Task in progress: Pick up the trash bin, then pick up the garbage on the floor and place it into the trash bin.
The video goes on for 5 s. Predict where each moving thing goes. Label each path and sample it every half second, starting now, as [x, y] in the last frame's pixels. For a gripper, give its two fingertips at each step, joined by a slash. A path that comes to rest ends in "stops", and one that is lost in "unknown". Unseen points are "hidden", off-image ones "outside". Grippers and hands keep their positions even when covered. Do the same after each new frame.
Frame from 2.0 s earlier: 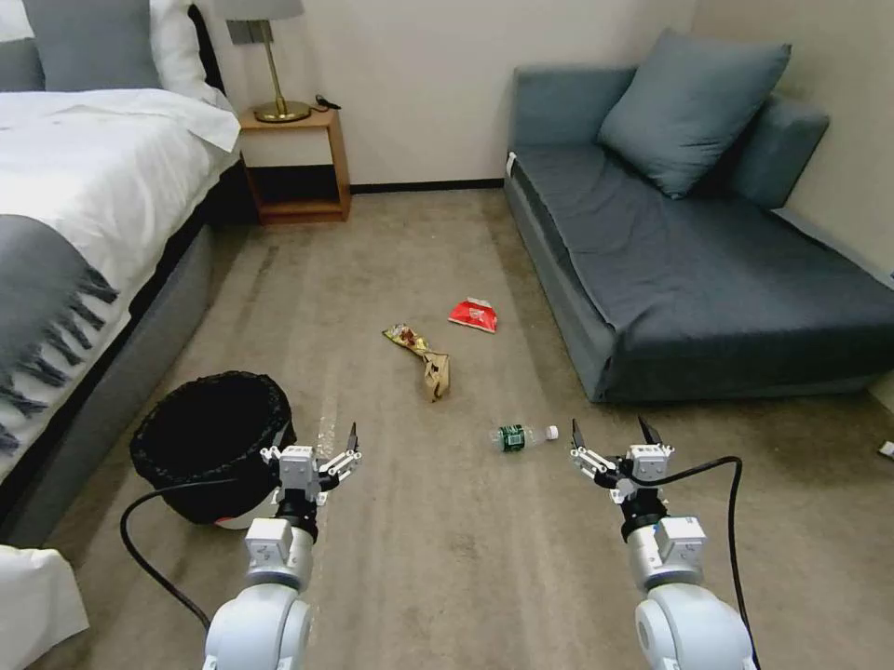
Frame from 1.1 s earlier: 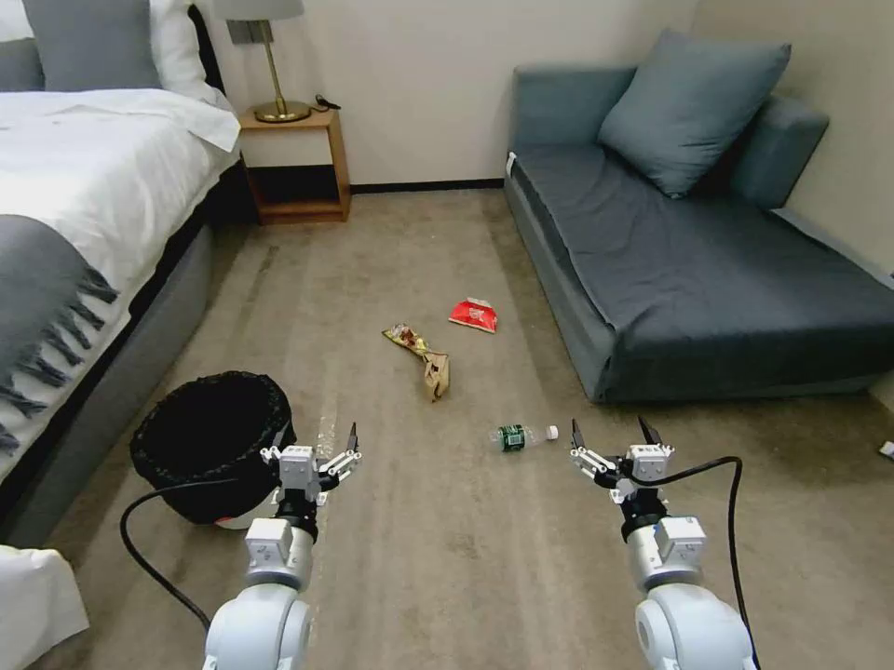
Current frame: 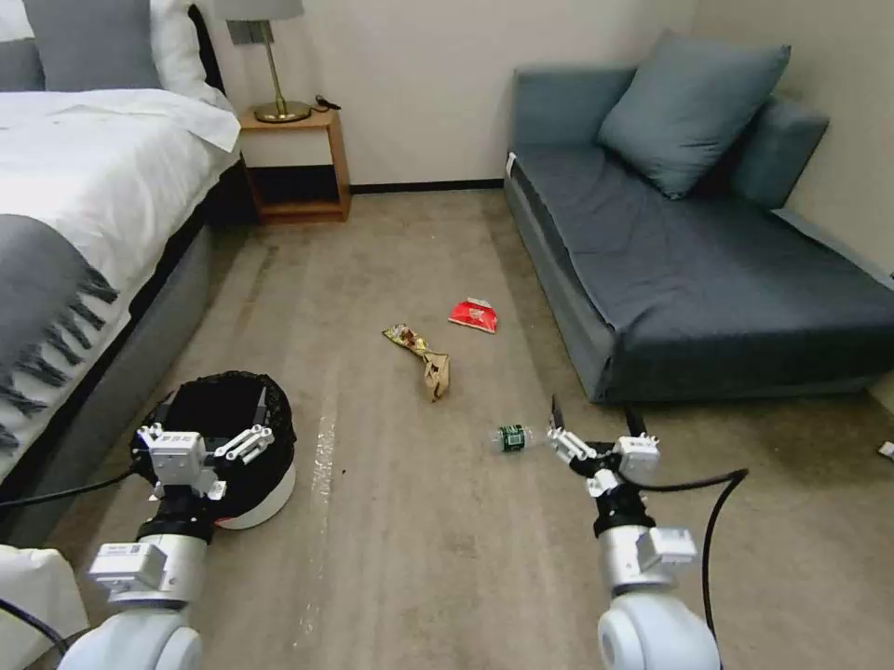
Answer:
trash bin with black liner: [214, 449] [214, 449] [214, 449] [214, 449] [214, 449] [214, 449] [215, 449] [216, 444] [212, 428] [227, 454] [199, 477]
robot's left gripper: [185, 392]/[266, 393] [198, 386]/[267, 395] [127, 371]/[191, 391] [61, 401]/[125, 405] [117, 405]/[171, 403] [148, 424]/[189, 420] [163, 422]/[177, 421] [162, 422]/[166, 421] [153, 394]/[156, 394] [182, 413]/[186, 413] [130, 437]/[135, 437]
robot's right gripper: [627, 403]/[558, 397] [625, 389]/[561, 385] [620, 389]/[557, 386] [625, 397]/[562, 392] [632, 400]/[567, 396] [635, 404]/[571, 398] [634, 405]/[569, 399] [638, 404]/[573, 398] [625, 402]/[561, 398] [603, 405]/[540, 406] [586, 406]/[525, 409]

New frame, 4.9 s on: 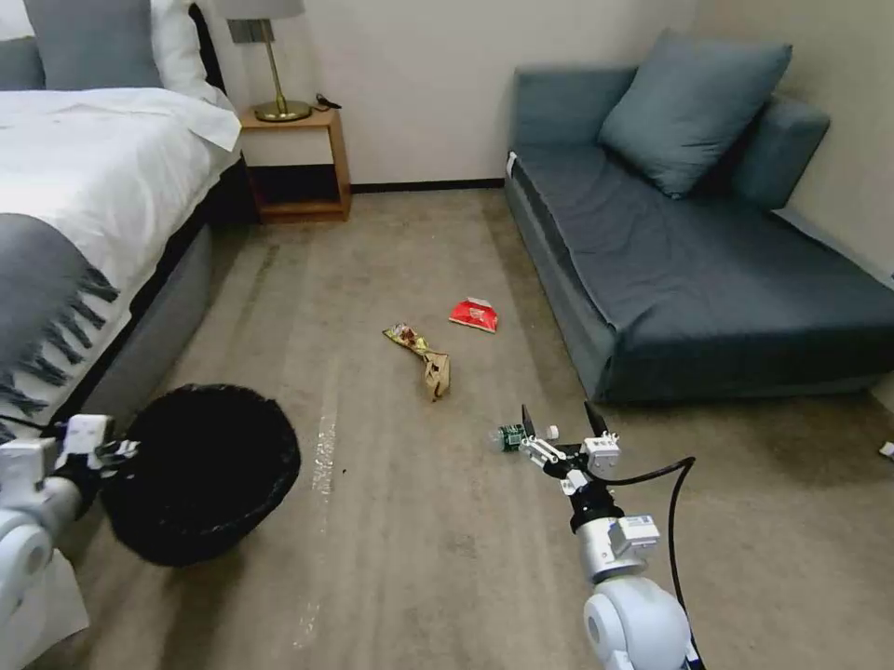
trash bin with black liner: [201, 475] [191, 489] [187, 490] [190, 491] [190, 507] [193, 521] [196, 521] [200, 521] [205, 521] [211, 519] [216, 518]
plastic bottle with green label: [524, 437] [522, 448] [528, 487] [535, 530] [541, 550] [541, 550] [541, 549] [538, 543] [384, 440] [262, 442] [197, 443]
crumpled brown paper bag: [436, 375] [434, 384] [434, 413] [433, 445] [434, 458] stops
red snack wrapper: [475, 315] [474, 322] [475, 342] [476, 366] [479, 375] stops
gold foil wrapper: [407, 339] [404, 348] [401, 371] [400, 396] [401, 408] stops
robot's left gripper: [141, 431]/[145, 431] [128, 446]/[132, 446] [123, 448]/[127, 448] [127, 451]/[131, 451] [126, 463]/[130, 463] [130, 477]/[134, 477] [133, 478]/[137, 478] [137, 478]/[142, 478] [142, 479]/[146, 479] [154, 476]/[159, 476] [163, 476]/[167, 476]
robot's right gripper: [587, 406]/[526, 408] [585, 409]/[524, 413] [582, 411]/[522, 417] [577, 416]/[516, 424] [548, 475]/[510, 519] [553, 515]/[545, 570] [544, 527]/[542, 565] [542, 537]/[541, 551] [393, 442]/[382, 455] [240, 439]/[224, 452] [213, 444]/[182, 467]

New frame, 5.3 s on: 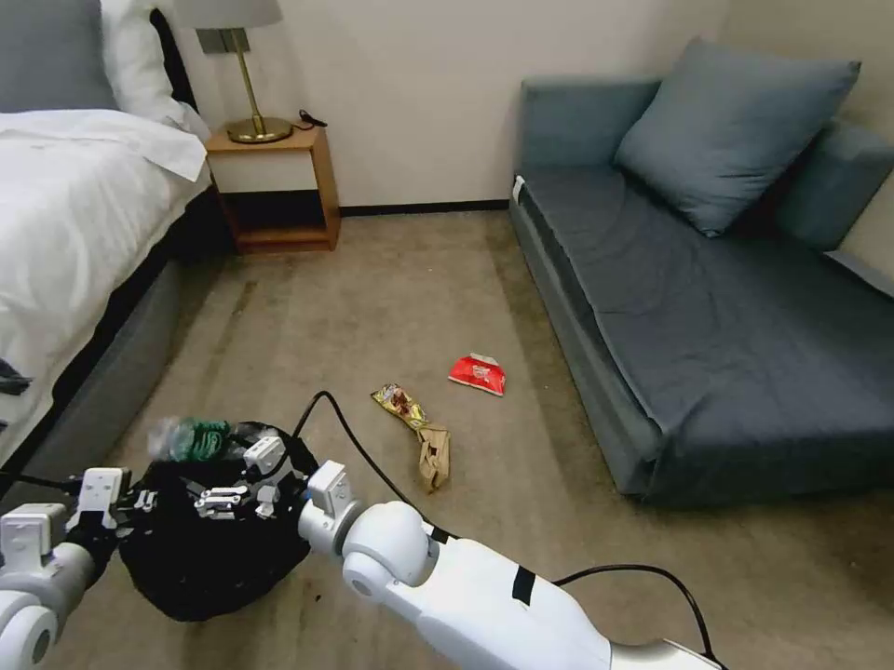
trash bin with black liner: [218, 519] [222, 516] [220, 517] [214, 520] [208, 520] [204, 518] [202, 519] [198, 524] [195, 529] stops
plastic bottle with green label: [210, 441] [232, 527] [243, 542] [247, 539] [242, 539] [240, 538] [238, 539] [235, 543] stops
crumpled brown paper bag: [434, 458] [434, 458] [434, 458] [434, 463] [432, 483] [431, 515] [430, 545] [430, 551] [430, 551] [427, 552] [416, 536]
red snack wrapper: [479, 375] [479, 375] [479, 375] [479, 378] [478, 391] [480, 413] [482, 434] stops
gold foil wrapper: [401, 408] [401, 408] [401, 408] [400, 411] [398, 428] [395, 454] [393, 478] [393, 483] [393, 483] [391, 481] [389, 473]
robot's left gripper: [161, 477]/[165, 477] [160, 477]/[164, 477] [151, 475]/[155, 474] [149, 478]/[154, 478] [141, 477]/[145, 477] [136, 479]/[141, 478] [132, 483]/[136, 483] [127, 491]/[132, 490] stops
robot's right gripper: [232, 439]/[181, 479] [289, 432]/[231, 481] [437, 408]/[384, 444] [486, 432]/[436, 470] [473, 441]/[423, 480] [463, 448]/[414, 488] [445, 487]/[398, 528] [444, 523]/[396, 548] [453, 540]/[409, 558] [437, 548]/[418, 555] [422, 540]/[422, 540]

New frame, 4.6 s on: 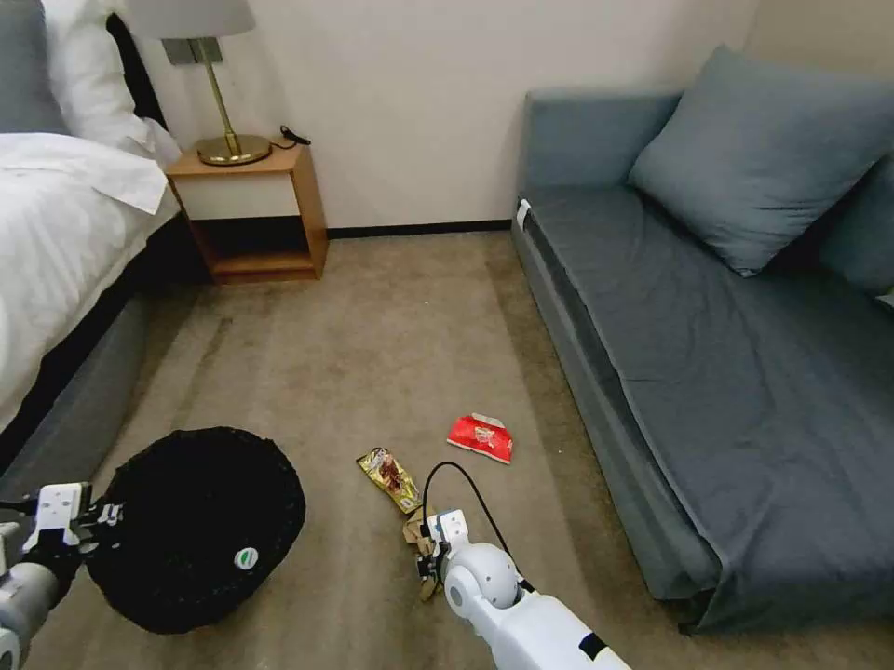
plastic bottle with green label: [233, 547] [235, 546] [241, 546] [246, 546] [242, 549] hidden [251, 529] stops
crumpled brown paper bag: [426, 553] [413, 532] [313, 470] [211, 444] [189, 463] [197, 557] [215, 546] stops
red snack wrapper: [482, 438] [482, 438] [482, 438] [482, 438] [482, 438] [482, 438] [482, 438] [484, 464] [486, 489] [488, 511] [490, 528]
gold foil wrapper: [391, 480] [388, 472] [393, 471] [397, 470] [397, 470] [397, 470] [397, 470] [395, 499] [394, 527] [392, 552] [391, 572]
robot's right gripper: [434, 549]/[420, 553] [419, 530]/[419, 531] [364, 433]/[364, 433] [230, 460]/[229, 460] [203, 474]/[183, 487] [227, 469]/[165, 509] [411, 410]/[351, 443] [473, 436]/[414, 466] [467, 448]/[410, 479] [459, 463]/[405, 498] [485, 505]/[447, 545]

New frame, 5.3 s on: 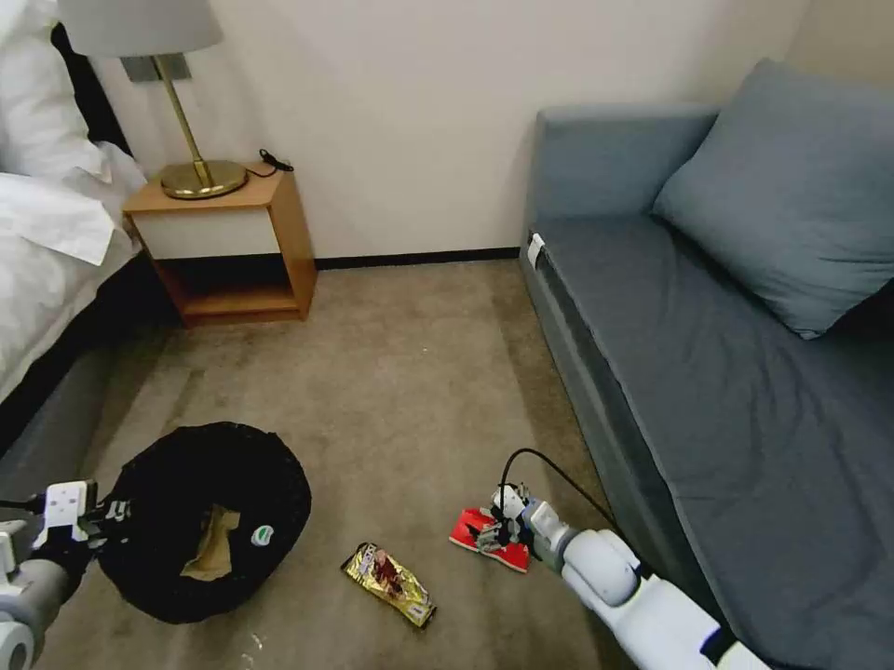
crumpled brown paper bag: [212, 546] [209, 546] [205, 547] [207, 548] [211, 553] [210, 554] [208, 553] [192, 553] stops
red snack wrapper: [492, 539] [492, 539] [492, 539] [460, 486] [312, 436] [256, 462] [230, 508] [211, 523] stops
robot's left gripper: [133, 488]/[137, 487] [124, 490]/[128, 490] [124, 489]/[129, 488] [122, 489]/[126, 489] [132, 494]/[136, 493] [126, 496]/[130, 495] [129, 492]/[133, 492] [111, 492]/[115, 491] stops
robot's right gripper: [500, 487]/[468, 525] [501, 504]/[479, 529] [488, 519]/[484, 525] [473, 473]/[472, 473] [320, 407]/[320, 408] [190, 436]/[190, 436] [202, 442]/[166, 466] [351, 444]/[299, 487] [419, 517]/[383, 566] [417, 556]/[386, 605] [413, 566]/[387, 606]

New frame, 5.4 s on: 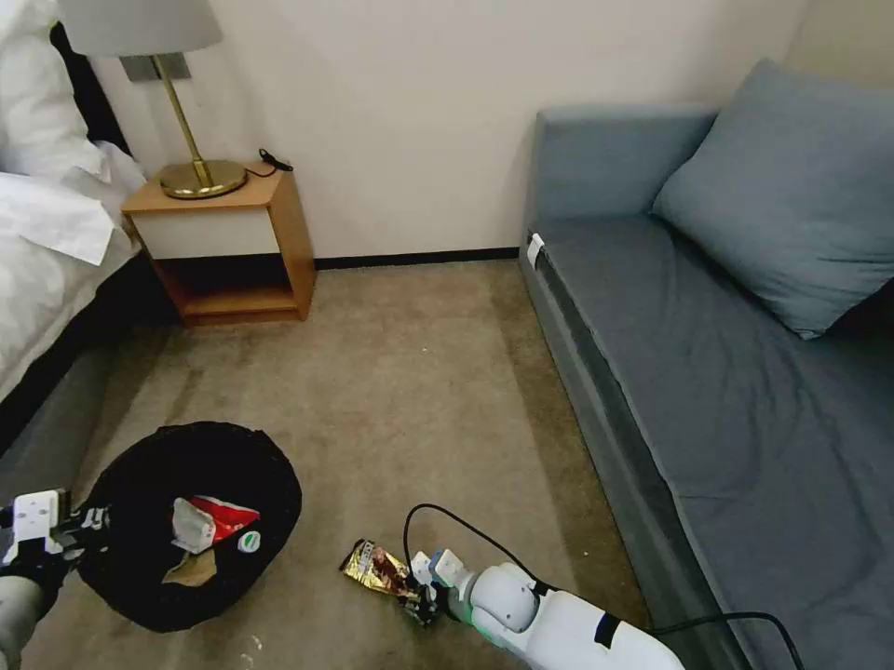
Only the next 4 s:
trash bin with black liner: [190, 525] [189, 526] [188, 524] [187, 521] [186, 519] [186, 519] [168, 520] [145, 535] [151, 539]
red snack wrapper: [214, 522] [213, 522] [211, 520] [210, 518] [210, 516] [212, 516] [206, 517] [188, 528] [186, 535]
gold foil wrapper: [387, 576] [396, 533] [323, 498] [229, 464] [164, 452] [203, 514] [193, 517] [168, 526] [165, 535]
robot's left gripper: [111, 493]/[115, 492] [112, 493]/[117, 493] [104, 496]/[108, 495] [109, 493]/[114, 492] [109, 487]/[114, 486] [111, 486]/[116, 486] [86, 503]/[90, 501] [71, 534]/[74, 532] [74, 543]/[79, 540]
robot's right gripper: [412, 580]/[399, 599] [410, 571]/[410, 571] [360, 445]/[360, 445] [175, 457]/[175, 457] [190, 461]/[156, 484] [222, 454]/[154, 500] [332, 405]/[270, 440] [460, 388]/[399, 413] [540, 387]/[479, 400]

